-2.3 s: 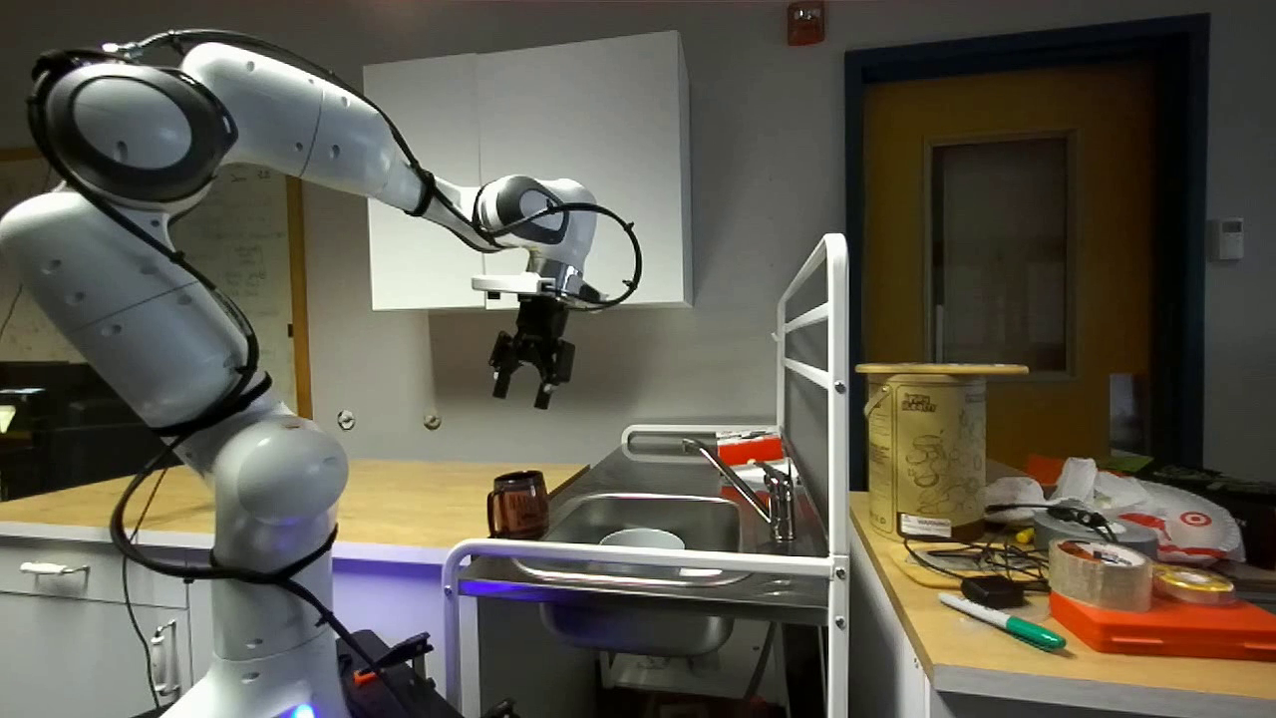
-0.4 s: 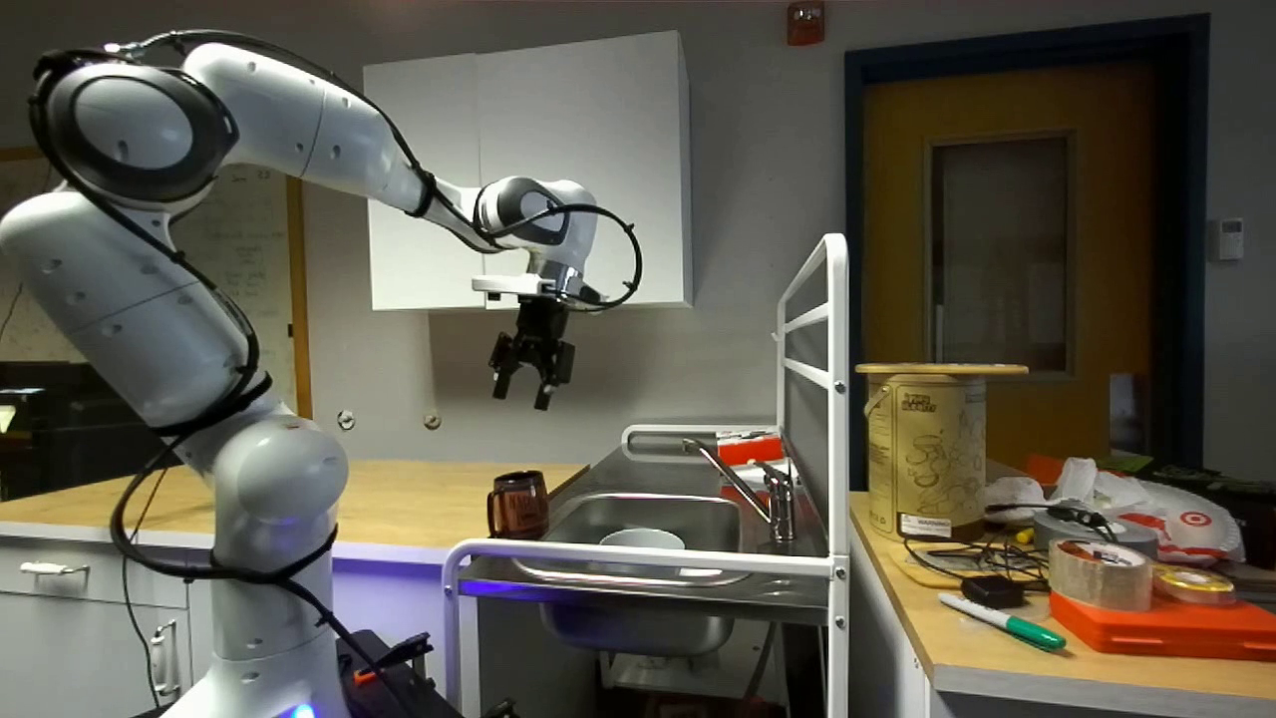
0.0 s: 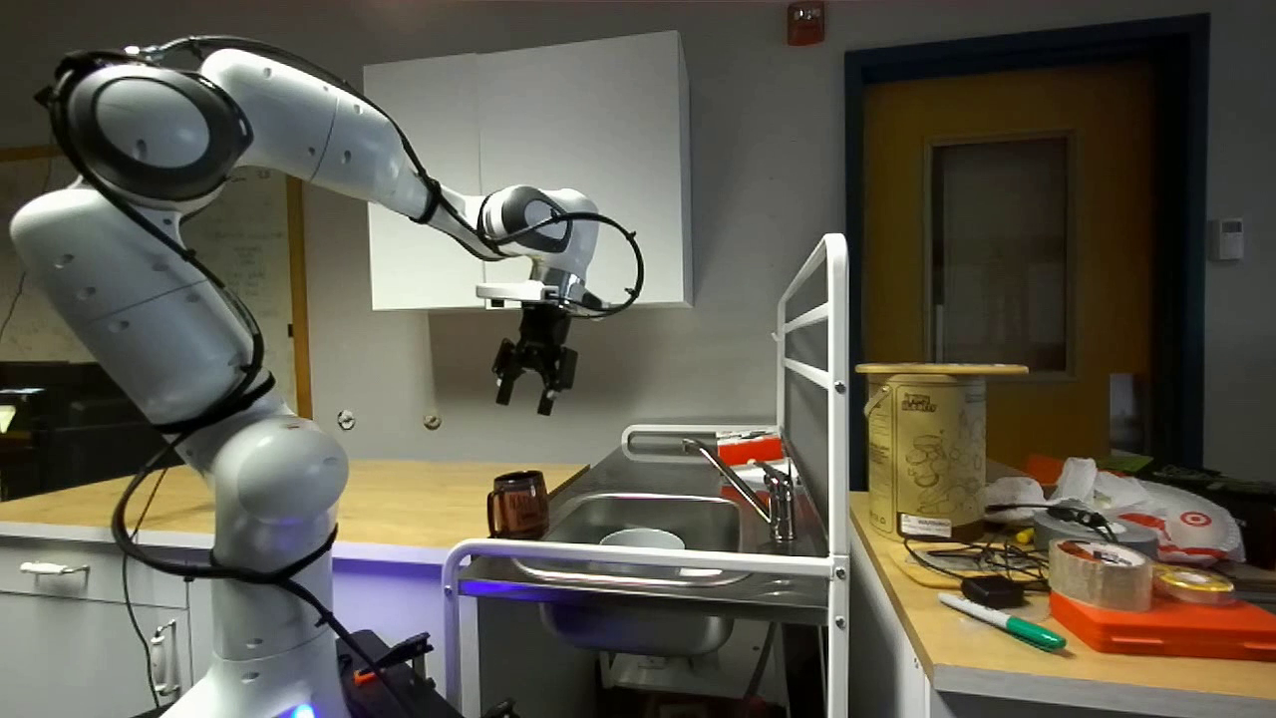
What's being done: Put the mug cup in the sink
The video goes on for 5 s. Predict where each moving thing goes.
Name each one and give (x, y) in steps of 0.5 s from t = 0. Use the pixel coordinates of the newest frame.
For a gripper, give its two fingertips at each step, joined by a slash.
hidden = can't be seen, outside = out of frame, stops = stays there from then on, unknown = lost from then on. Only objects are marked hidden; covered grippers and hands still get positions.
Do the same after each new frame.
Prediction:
dark brown mug: (518, 507) (518, 507) (518, 507) (518, 507) (515, 506) (511, 505) (516, 496) (551, 477) (600, 490) (637, 521) (652, 542)
gripper: (543, 413)/(504, 404) (552, 427)/(514, 419) (551, 438)/(515, 432) (547, 467)/(510, 460) (533, 515)/(505, 509) (528, 516)/(518, 514) (534, 499)/(530, 498) (566, 473)/(562, 472) (618, 490)/(615, 489) (651, 521)/(649, 521) (664, 543)/(662, 542)

